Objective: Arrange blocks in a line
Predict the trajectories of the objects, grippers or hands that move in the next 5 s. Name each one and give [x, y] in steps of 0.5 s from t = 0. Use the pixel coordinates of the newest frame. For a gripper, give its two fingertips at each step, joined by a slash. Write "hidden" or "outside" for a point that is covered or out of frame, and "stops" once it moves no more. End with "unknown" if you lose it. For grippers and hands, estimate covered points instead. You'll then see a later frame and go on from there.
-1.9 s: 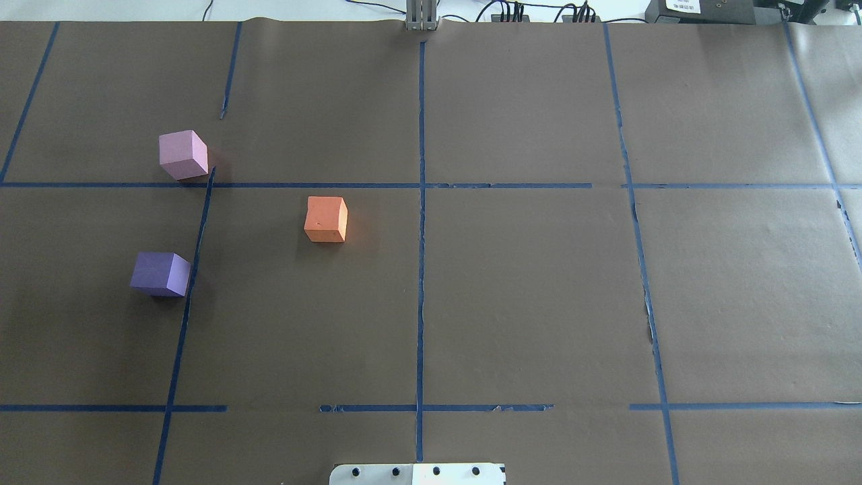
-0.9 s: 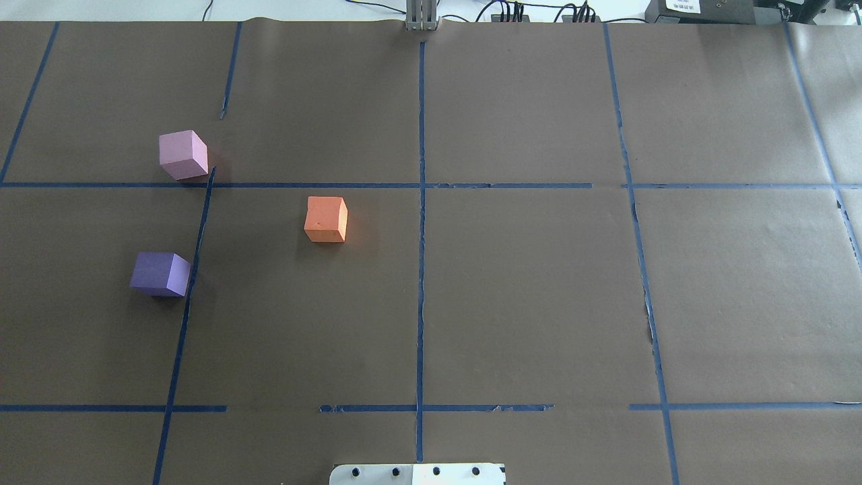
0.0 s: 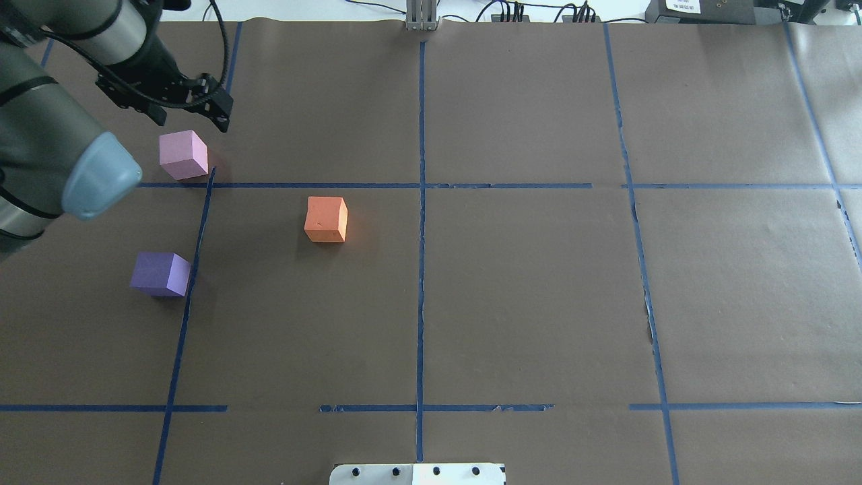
orange block: [326, 220] [326, 220] [326, 220] [326, 220] [326, 220] [326, 220] [326, 220] [326, 220] [325, 207] [279, 205] [228, 203]
black robot gripper: [224, 129]/[162, 123] [273, 163]/[211, 159] [311, 187]/[251, 187] [338, 196]/[281, 198] [350, 209]/[294, 211] [349, 219]/[294, 221] [352, 221]/[298, 223] [350, 221]/[302, 224] [345, 209]/[303, 210] [298, 206]/[255, 208] [245, 205]/[202, 206]

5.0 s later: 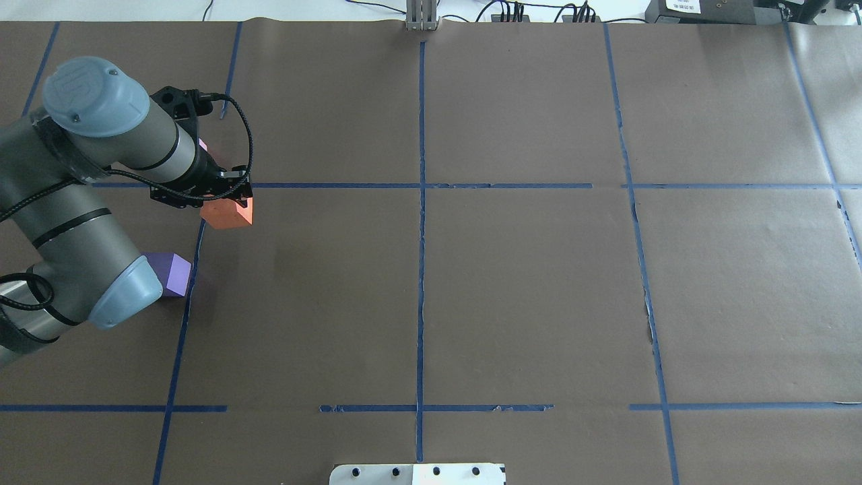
orange block: [228, 203] [202, 203] [179, 202] stops
black robot gripper: [245, 205]/[202, 206] [220, 204]/[176, 205] [198, 204]/[153, 204] [196, 204]/[151, 204] [195, 205]/[148, 205] [189, 200]/[140, 200] [153, 157]/[98, 155] [45, 119]/[3, 116] outside outside outside

